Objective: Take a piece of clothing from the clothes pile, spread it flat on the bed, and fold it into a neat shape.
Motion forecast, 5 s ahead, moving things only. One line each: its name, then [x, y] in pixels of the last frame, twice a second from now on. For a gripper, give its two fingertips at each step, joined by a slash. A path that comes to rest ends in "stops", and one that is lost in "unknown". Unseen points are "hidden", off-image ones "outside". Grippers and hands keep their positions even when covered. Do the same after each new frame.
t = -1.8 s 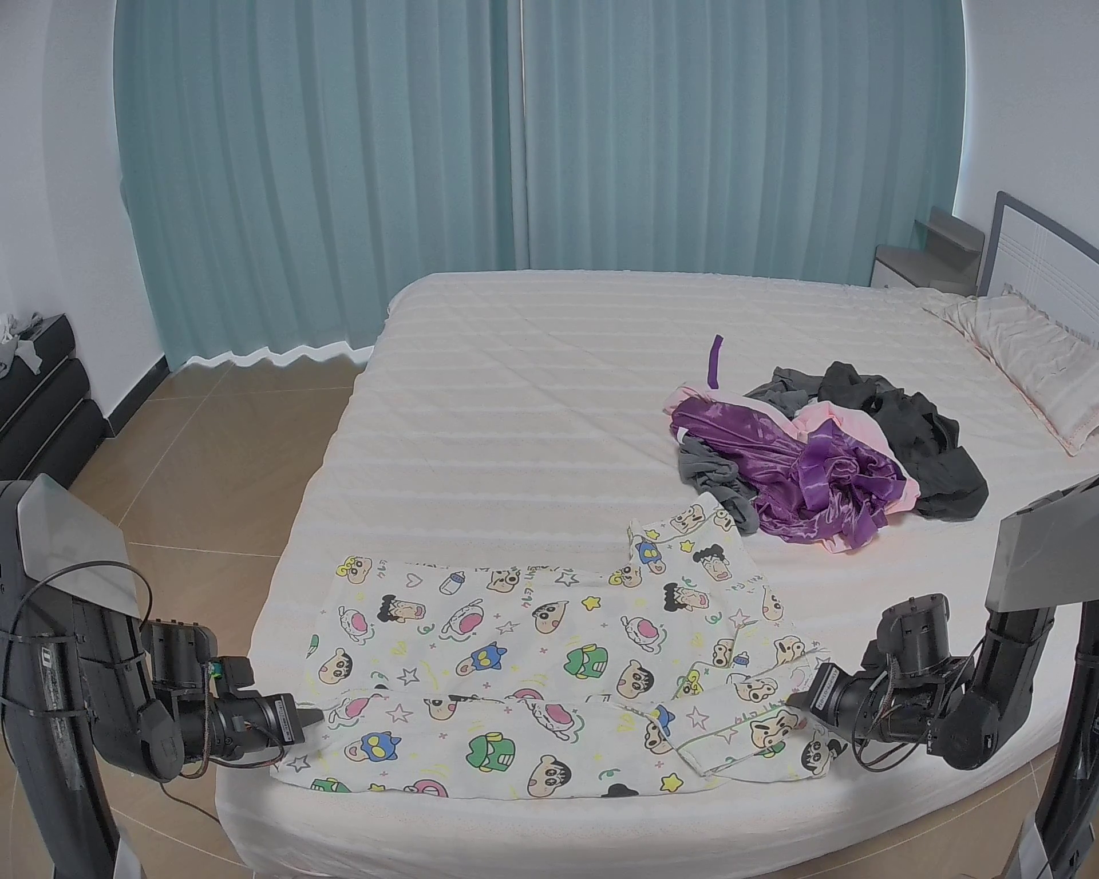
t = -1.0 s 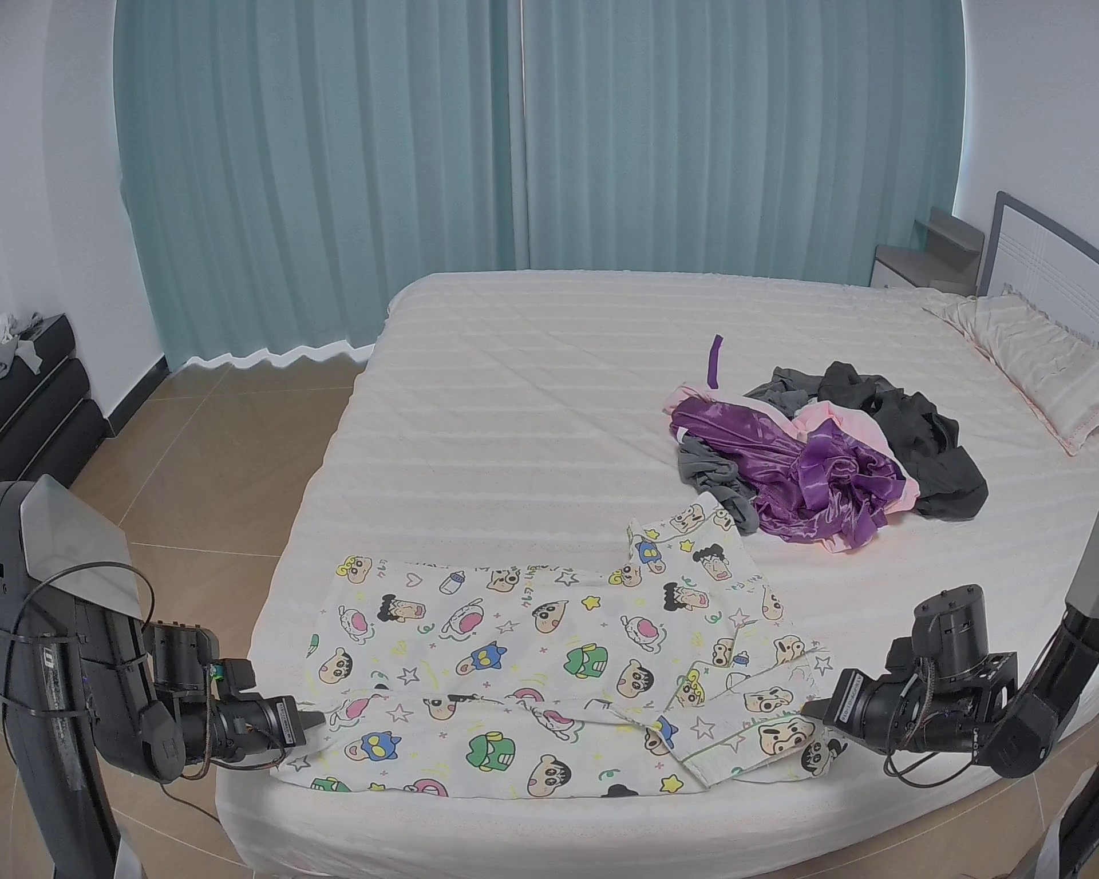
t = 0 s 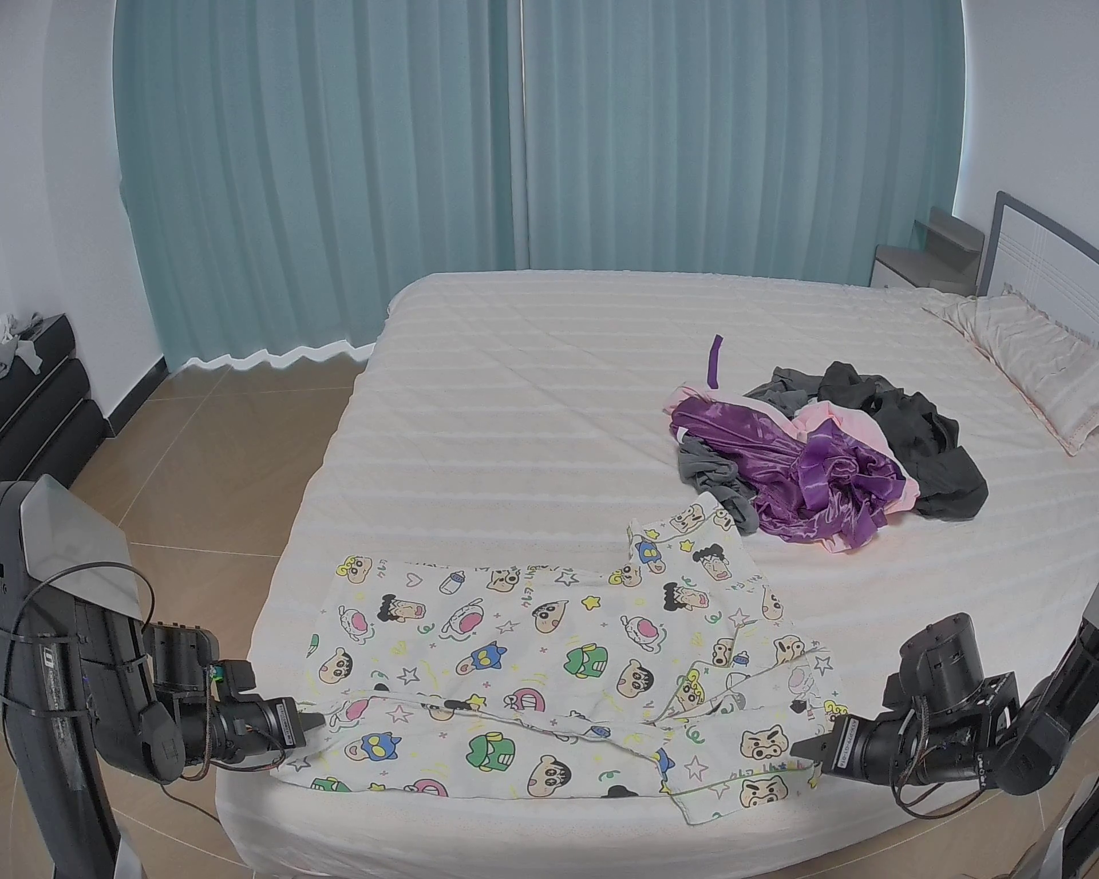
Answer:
robot's left gripper: [319, 718]/[321, 718] [319, 718]/[321, 717] [319, 718]/[321, 717] [319, 718]/[321, 717] [317, 719]/[320, 719] [308, 716]/[311, 715] [309, 695]/[311, 694] [311, 691]/[315, 690] [282, 693]/[330, 663] [267, 659]/[300, 608] [266, 647]/[296, 594]
robot's right gripper: [797, 747]/[826, 755] [781, 716]/[847, 723] [764, 713]/[814, 700] [769, 728]/[802, 714] [786, 693]/[788, 692] [783, 680]/[785, 679] [780, 681]/[782, 681] [779, 675]/[782, 675] [784, 656]/[828, 665] [809, 617]/[850, 642] [807, 617]/[848, 641]

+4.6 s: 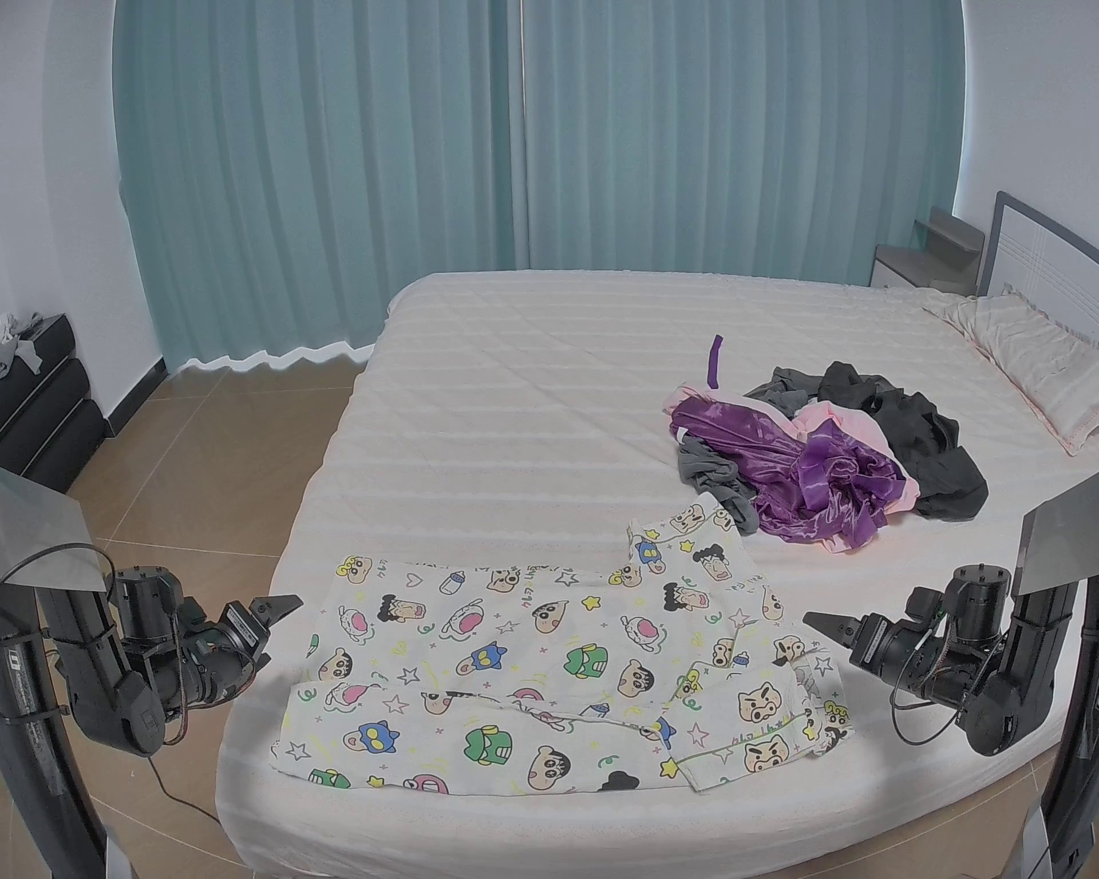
white cartoon-print pajama shirt: [567, 671] [559, 692] [552, 712] [548, 725] stops
robot's left gripper: [268, 655]/[298, 602] [266, 646]/[296, 593] [267, 648]/[298, 596] [271, 637]/[311, 591] [289, 601]/[339, 573] [304, 616]/[352, 594] [331, 611]/[337, 608] [322, 592]/[324, 591] [312, 592]/[314, 590] stops
robot's right gripper: [808, 617]/[849, 642] [807, 617]/[849, 641] [803, 620]/[845, 644] [800, 623]/[842, 646] [796, 625]/[839, 648] [786, 633]/[830, 653] [776, 633]/[822, 652] [741, 583]/[791, 606] [698, 559]/[754, 582] [687, 566]/[720, 578] [714, 570]/[716, 571]

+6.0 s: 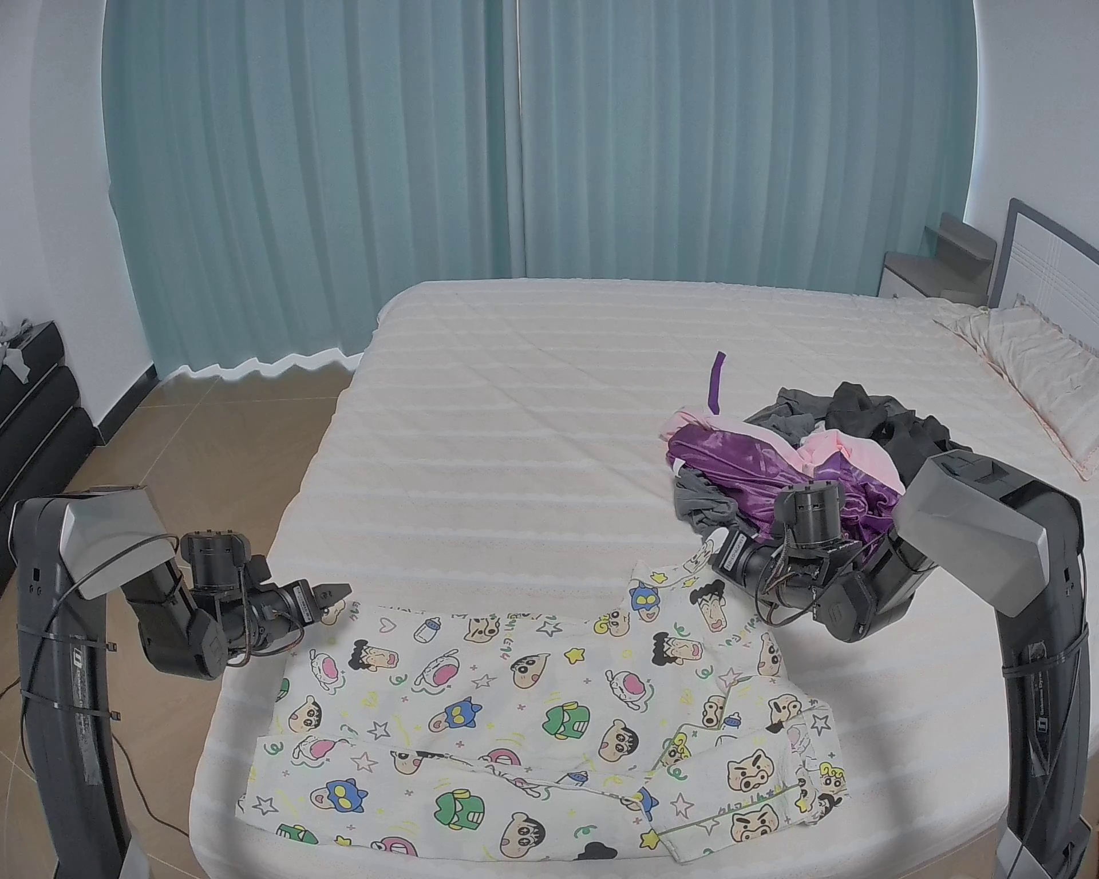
white cartoon-print pajama shirt: [549, 726] [549, 726] [548, 725] [546, 720] [544, 715] [544, 721] [544, 737] [544, 760] stops
robot's left gripper: [297, 608]/[346, 588] [321, 616]/[361, 602] [328, 602]/[330, 601] [311, 574]/[313, 573] [301, 577]/[302, 577] [293, 589]/[295, 588] [279, 621]/[281, 621] [270, 700]/[272, 700] [266, 734]/[268, 734] [250, 745]/[292, 748] [227, 741]/[260, 713]
robot's right gripper: [713, 559]/[715, 561] [707, 565]/[710, 567] [710, 563]/[712, 565] [719, 544]/[721, 546] [722, 540]/[724, 541] [725, 555]/[728, 556] [740, 587]/[743, 588] [757, 675]/[759, 676] [764, 721]/[766, 720] [746, 709]/[790, 706] [738, 702]/[787, 714]

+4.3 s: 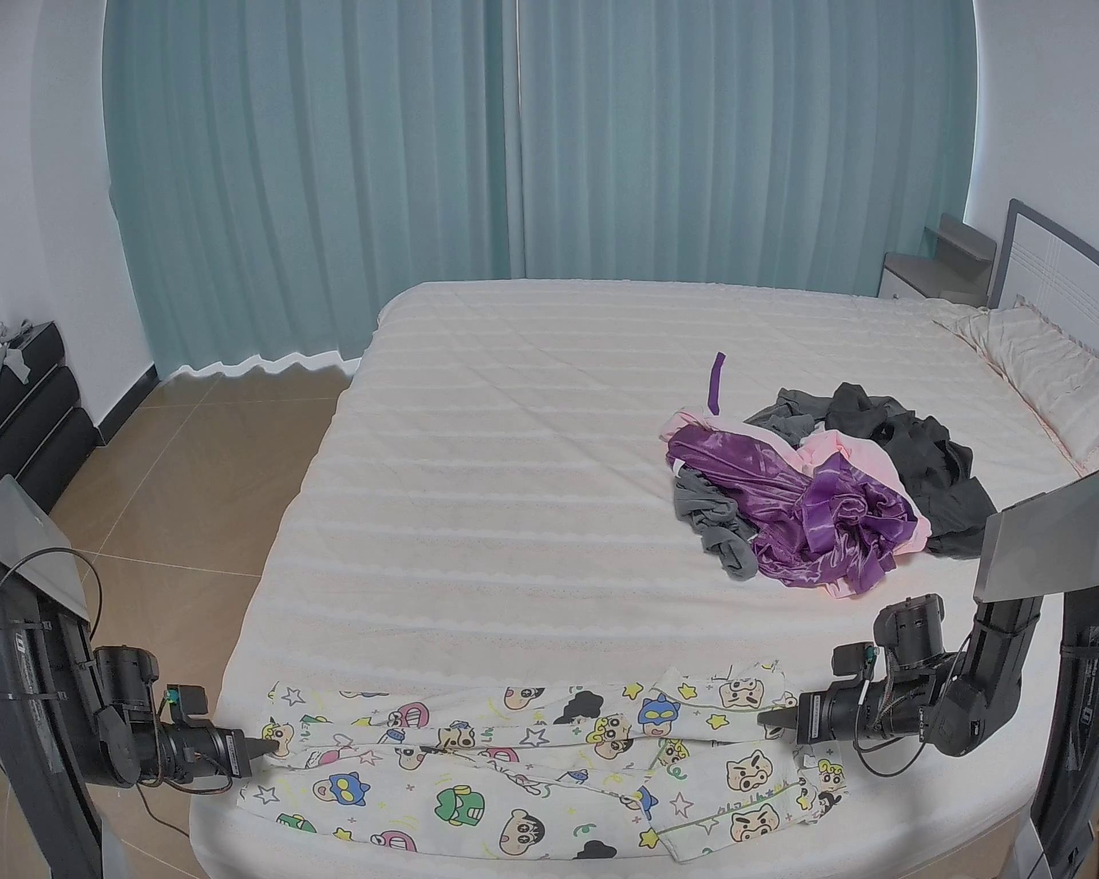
robot's left gripper: [265, 743]/[274, 744] [233, 748]/[275, 738] [223, 722]/[247, 679] stops
robot's right gripper: [761, 716]/[770, 715] [749, 705]/[799, 710] [717, 695]/[768, 711] [751, 716]/[754, 717] [779, 713]/[781, 714] [760, 703]/[810, 708] [757, 689]/[811, 695] [787, 687]/[790, 688] [769, 667]/[772, 667] [758, 639]/[760, 639] [741, 638]/[799, 643]

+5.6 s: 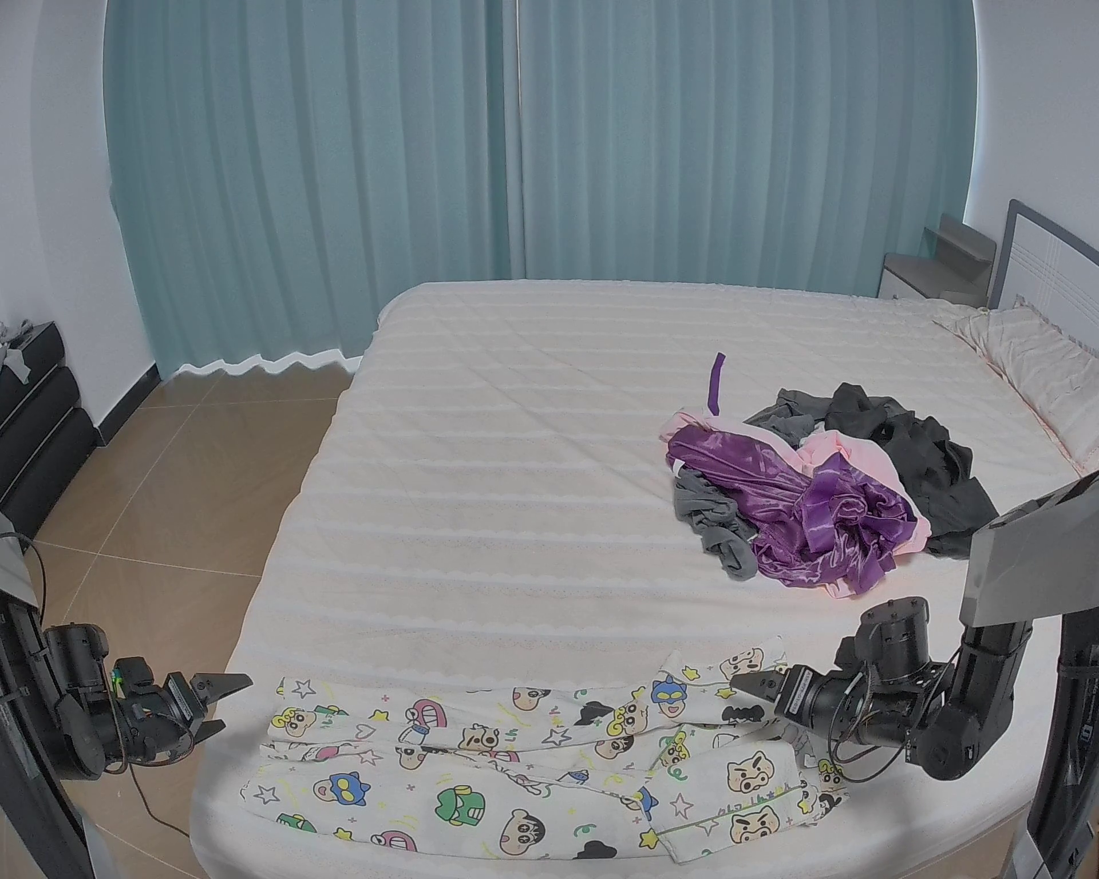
robot's left gripper: [223, 722]/[249, 681] [223, 722]/[249, 681] [223, 722]/[249, 680] [223, 723]/[249, 681] [225, 725]/[253, 685] [261, 707]/[311, 678] [282, 715]/[337, 692] [296, 715]/[298, 715] [275, 686]/[277, 685] [268, 668]/[270, 668] [267, 672]/[268, 671]
robot's right gripper: [735, 680]/[789, 707] [719, 677]/[773, 710] [753, 703]/[755, 705] [777, 727]/[780, 728] [768, 729]/[807, 749] [778, 700]/[829, 732] [780, 700]/[831, 732] [780, 700]/[831, 732] [780, 700]/[830, 732] [775, 704]/[825, 738] [742, 698]/[790, 734]

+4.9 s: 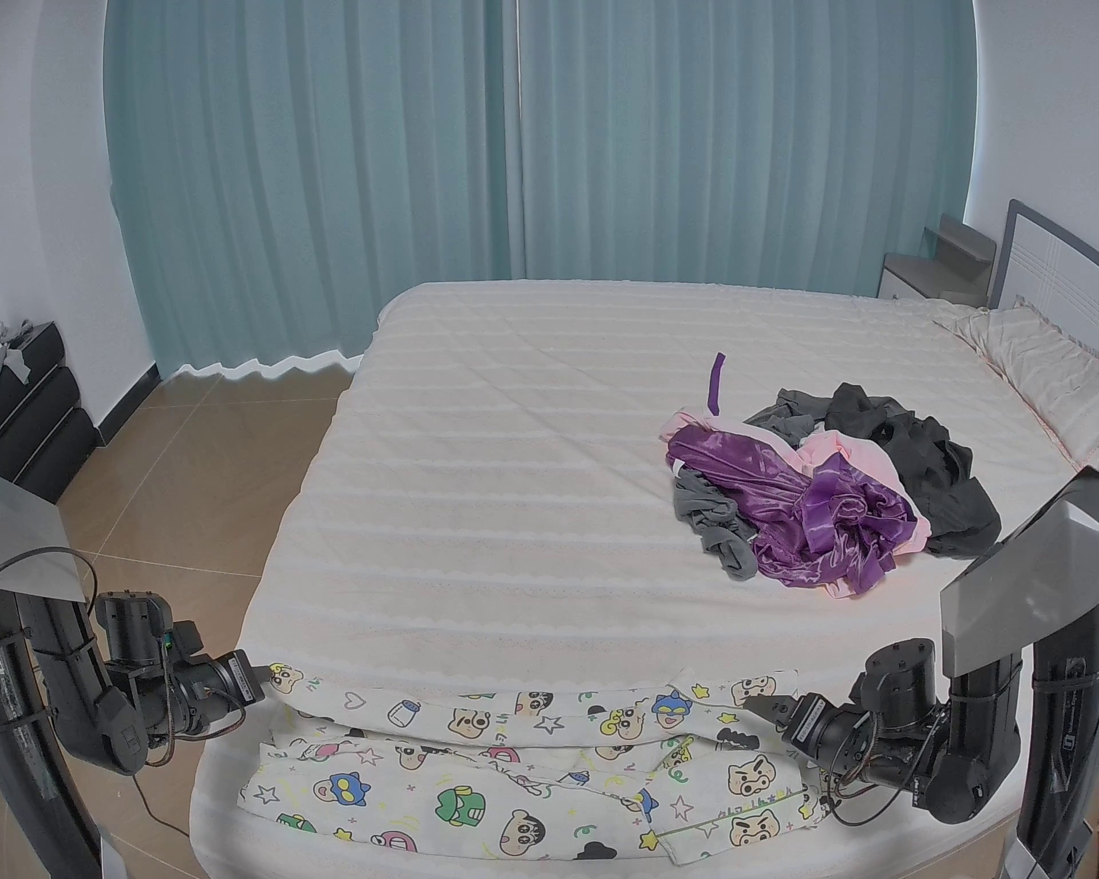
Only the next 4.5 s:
robot's left gripper: [267, 671]/[268, 671] [270, 679]/[271, 678] [266, 691]/[268, 690] [267, 713]/[269, 712] [240, 741]/[293, 719] [226, 709]/[266, 669] [276, 718]/[317, 668] [291, 733]/[339, 690] [287, 751]/[340, 713] [266, 715]/[316, 674]
robot's right gripper: [750, 702]/[799, 738] [759, 709]/[761, 710] [783, 709]/[785, 710] [782, 729]/[784, 731] [755, 728]/[809, 755] [782, 688]/[830, 722] [792, 673]/[838, 709] [790, 674]/[837, 710] stops

